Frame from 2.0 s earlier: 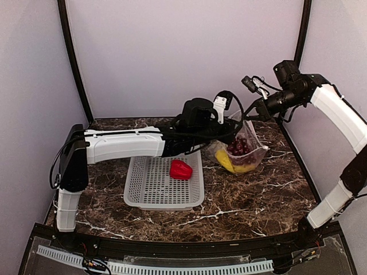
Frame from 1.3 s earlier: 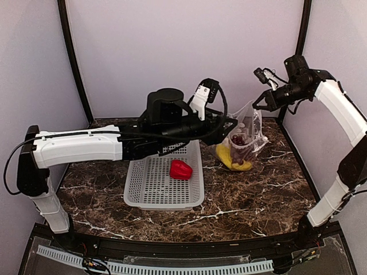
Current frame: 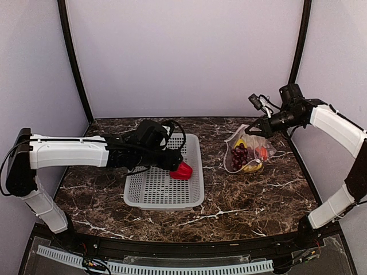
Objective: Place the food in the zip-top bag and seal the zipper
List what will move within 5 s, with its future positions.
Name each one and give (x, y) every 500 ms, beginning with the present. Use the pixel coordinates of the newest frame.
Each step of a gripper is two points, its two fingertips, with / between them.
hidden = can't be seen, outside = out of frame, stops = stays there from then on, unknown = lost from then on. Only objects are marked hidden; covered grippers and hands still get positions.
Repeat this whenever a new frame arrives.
red bell pepper: (181, 170) (181, 170) (179, 173) (175, 182) (171, 191) (171, 191) (172, 191) (172, 191) (173, 189) (180, 167) (223, 145)
robot's left gripper: (165, 155)/(182, 160) (162, 164)/(181, 169) (167, 152)/(183, 156) (156, 173)/(170, 177) (160, 162)/(174, 168) (161, 172)/(179, 183) (162, 184)/(178, 197) (165, 186)/(178, 196) (165, 186)/(177, 196) (168, 164)/(181, 174) (209, 145)/(221, 152)

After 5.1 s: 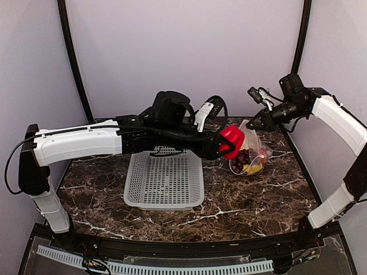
red bell pepper: (231, 142) (248, 146) (240, 144) (234, 144) (233, 144) (237, 145) (237, 146) (237, 147) hidden hidden hidden
clear zip-top bag: (249, 151) (247, 151) (244, 152) (239, 156) (236, 155) (238, 154) (240, 155) (241, 155) (242, 154) (244, 152) (245, 148)
bunch of purple grapes: (241, 160) (238, 160) (236, 161) (230, 162) (227, 160) (230, 160) (231, 162) hidden hidden hidden hidden
yellow corn cob: (253, 168) (251, 170) (247, 171) (237, 176) (231, 175) (241, 176) (241, 178) (242, 178) (243, 178) (244, 177) (249, 171)
orange toy food: (263, 156) (260, 159) (258, 161) (251, 167) (247, 169) (253, 167) (253, 168) (254, 168) (255, 167) (256, 166) (258, 168)
robot's left gripper: (221, 141)/(233, 148) (239, 148)/(252, 152) (230, 145)/(244, 147) (225, 144)/(240, 143) (217, 139)/(240, 137) (220, 124)/(242, 135) (232, 144)/(240, 160) (235, 159)/(240, 171) (240, 163)/(243, 170) (246, 161)/(246, 162) (255, 149)/(255, 149)
robot's right gripper: (247, 126)/(247, 126) (245, 124)/(245, 123) (245, 123)/(245, 123) (236, 131)/(236, 130) (239, 125)/(239, 125) (241, 123)/(241, 123) (241, 127)/(241, 127) (242, 129)/(242, 129) (242, 130)/(242, 129) (247, 123)/(248, 121) (266, 119)/(266, 115)

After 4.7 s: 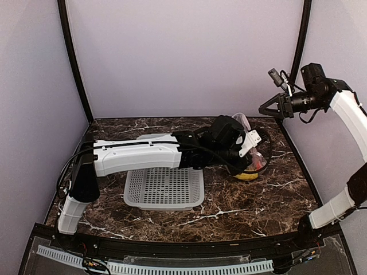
clear zip-top bag: (245, 150) (246, 147) (247, 146) (247, 146) (247, 147) (247, 148) (246, 151) (246, 152) (245, 159) (245, 167) (245, 169)
bunch of purple grapes: hidden hidden (242, 154) (242, 154) (241, 155) (241, 156) (240, 157) (240, 158) (242, 163) (245, 168) (245, 171)
yellow corn cob: (246, 175) (251, 168) (254, 164) (256, 164) (257, 164) (257, 164) (257, 166) (257, 167) (256, 174) (255, 181) (256, 184)
smooth yellow fruit: hidden hidden (237, 166) (237, 166) (238, 168) (239, 169) (239, 171) (239, 173) (238, 178) (236, 184) (237, 187)
orange toy food: (258, 165) (258, 170) (258, 173) (258, 174) (259, 173) (259, 172) (260, 174) (259, 177) (259, 184) (259, 192) (261, 194)
robot's left gripper: (250, 158)/(251, 158) (258, 142)/(258, 142) (259, 138)/(259, 139) (260, 139)/(260, 140) (260, 139)/(260, 139) (260, 138)/(260, 138) (260, 136)/(260, 137) (261, 137)/(261, 137) (240, 118)/(252, 135) (256, 134)/(262, 150) (263, 140)/(267, 151)
robot's right gripper: (260, 111)/(261, 109) (272, 126)/(271, 121) (270, 136)/(271, 133) (267, 136)/(267, 135) (265, 136)/(265, 135) (268, 137)/(269, 131) (267, 134)/(268, 128) (264, 132)/(264, 132) (265, 139)/(265, 138) (264, 146)/(264, 146) (265, 150)/(264, 149)

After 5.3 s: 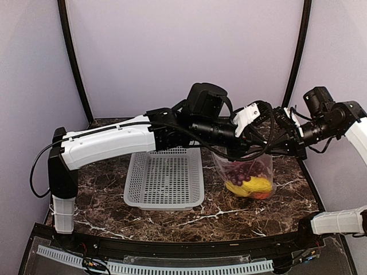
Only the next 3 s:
red bell pepper: (243, 163) (241, 164) (242, 164) (248, 162) (249, 163) (247, 157) (236, 139)
clear zip-top bag: (245, 169) (246, 168) (250, 166) (263, 160) (264, 159) (262, 153) (251, 148)
bunch of purple grapes: (244, 172) (246, 173) (250, 170) (259, 162) (260, 162) (258, 158) (247, 155)
yellow corn cob: (257, 184) (259, 184) (265, 180) (276, 168) (279, 166) (276, 161) (260, 157)
smooth yellow fruit: (237, 188) (240, 190) (246, 190) (259, 184) (262, 181) (259, 174) (241, 159)
orange toy food: (261, 194) (263, 194) (267, 190) (277, 179) (279, 177) (278, 176) hidden
robot's left gripper: (265, 144)/(267, 149) (265, 144)/(265, 146) (257, 139)/(257, 140) (236, 147)/(236, 149) (223, 153)/(223, 155) (226, 133)/(227, 134) (221, 135)/(225, 143)
robot's right gripper: (266, 151)/(265, 150) (267, 151)/(267, 150) (274, 137)/(274, 136) (286, 125)/(286, 125) (290, 124)/(290, 123) (289, 113)/(289, 112) (287, 130)/(288, 120)

